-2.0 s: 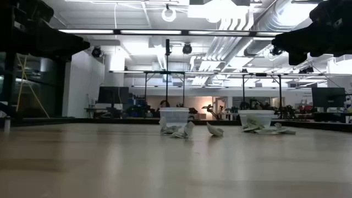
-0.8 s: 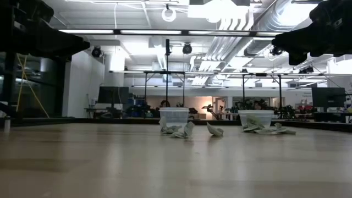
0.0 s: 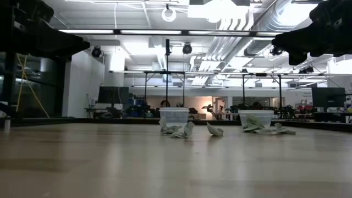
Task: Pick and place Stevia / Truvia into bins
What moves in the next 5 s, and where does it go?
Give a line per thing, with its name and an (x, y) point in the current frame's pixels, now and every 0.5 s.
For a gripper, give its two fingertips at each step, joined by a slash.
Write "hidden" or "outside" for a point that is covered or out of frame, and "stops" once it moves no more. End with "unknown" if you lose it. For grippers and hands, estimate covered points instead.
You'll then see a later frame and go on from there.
robot's right gripper: (275, 38)/(272, 41) (275, 38)/(272, 41) (275, 38)/(272, 41) (275, 38)/(272, 41) (275, 38)/(272, 41) (275, 38)/(272, 41) (274, 39)/(271, 42) (269, 45)/(268, 47) (270, 25)/(268, 32) (248, 30)/(245, 36) (221, 47)/(221, 52)

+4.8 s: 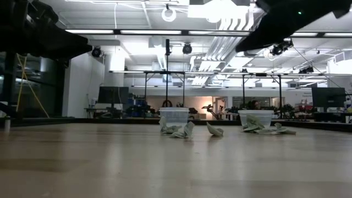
pale green sweetener packet: (215, 130) (215, 130) (215, 130) (215, 130) (224, 120) (239, 103) (251, 97) (252, 105) (253, 122) stops
robot's right gripper: (235, 50)/(235, 52) (204, 69)/(204, 72) (214, 117)/(207, 115) (217, 136)/(210, 133) (209, 116)/(209, 116) (241, 85)/(241, 85) (249, 99)/(249, 99) (245, 99)/(248, 99) (245, 100)/(245, 101) (252, 114)/(251, 113) (252, 116)/(252, 115)

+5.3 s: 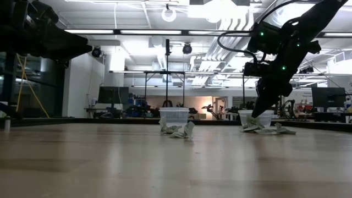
pale green sweetener packet: (254, 121) (251, 122) (248, 124) (245, 125) (242, 125) (241, 125) (236, 122) (247, 99) (258, 109) (257, 123) (257, 123)
pale green sweetener packet: (249, 127) (246, 127) (243, 127) stops
robot's right gripper: (253, 117)/(253, 116) (253, 121)/(252, 120) (237, 108)/(237, 108) (244, 114)/(245, 113) (242, 131)/(243, 128) (239, 126)/(240, 125) (237, 124)/(237, 124) (245, 91)/(245, 91) (256, 104)/(257, 103) (232, 95)/(232, 97) (241, 126)/(240, 122)

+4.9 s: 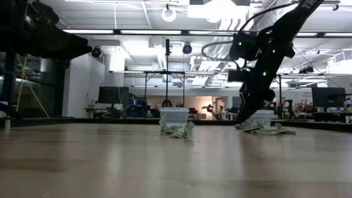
pale green sweetener packet: (241, 127) (240, 125) (227, 117) (192, 102) (176, 106) (175, 120) stops
pale green sweetener packet: (254, 128) (254, 128) (254, 128) (254, 128) (254, 128) (254, 128) (254, 128) (254, 128) (247, 119) (239, 109) (241, 109)
robot's right gripper: (241, 123)/(239, 120) (241, 129)/(241, 126) (207, 106)/(207, 106) (180, 90)/(180, 90) (170, 97)/(172, 97) (213, 110)/(211, 113) (243, 114)/(241, 114) (252, 127)/(252, 127) (250, 133)/(250, 132) (228, 124)/(228, 124) (233, 103)/(233, 103)

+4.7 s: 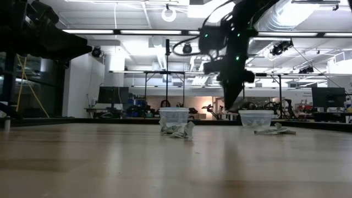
pale green sweetener packet: (236, 105) (245, 112) (254, 119) (260, 123) (260, 123) hidden (260, 123) stops
pale green sweetener packet: (267, 131) (267, 131) (267, 131) (267, 131) (269, 131) (272, 130) (263, 115) (255, 102) (255, 117) (255, 122) (255, 122)
pale green sweetener packet: (284, 130) (284, 130) (284, 130) (284, 130) (287, 130) (290, 129) (290, 129) (290, 129) (290, 129) (290, 129) (296, 129)
robot's right gripper: (228, 107)/(228, 107) (240, 105)/(240, 105) (245, 106)/(247, 106) (244, 99)/(240, 101) (270, 125)/(263, 125) (271, 134)/(264, 132) (255, 119)/(254, 119) (248, 99)/(248, 99) (247, 104)/(249, 104) (269, 109)/(266, 110) (294, 129)/(290, 128)

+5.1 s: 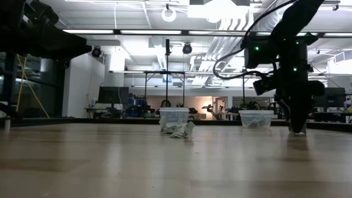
pale green sweetener packet: (297, 129) (298, 129) (252, 118) (206, 108) (176, 113) (175, 119) (175, 119) (175, 119) (175, 119) (175, 119) hidden
robot's right gripper: (297, 132)/(292, 130) (295, 132)/(294, 132) (192, 77)/(192, 77) (173, 95)/(174, 95) (169, 93)/(173, 95) (173, 104)/(168, 102) (179, 119)/(176, 119) (178, 125)/(175, 125) (178, 127)/(177, 127) (178, 126)/(177, 126) (172, 121)/(170, 123)

